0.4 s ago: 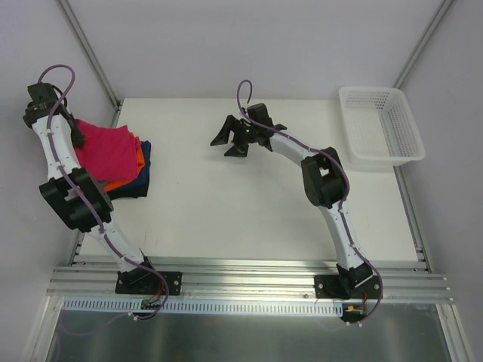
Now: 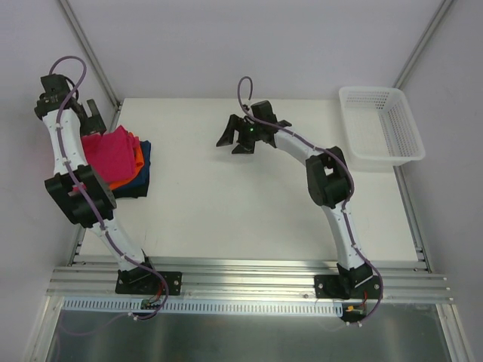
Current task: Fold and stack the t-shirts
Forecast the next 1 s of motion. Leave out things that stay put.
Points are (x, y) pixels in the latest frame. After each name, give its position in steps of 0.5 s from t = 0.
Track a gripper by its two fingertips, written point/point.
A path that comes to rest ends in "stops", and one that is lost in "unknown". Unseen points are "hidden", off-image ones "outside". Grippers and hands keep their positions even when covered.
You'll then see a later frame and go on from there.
robot's left gripper: (72, 143)/(101, 133) (161, 93)/(186, 92) (172, 81)/(199, 82)
robot's right gripper: (218, 145)/(233, 152) (311, 103)/(337, 104) (348, 106)/(382, 102)

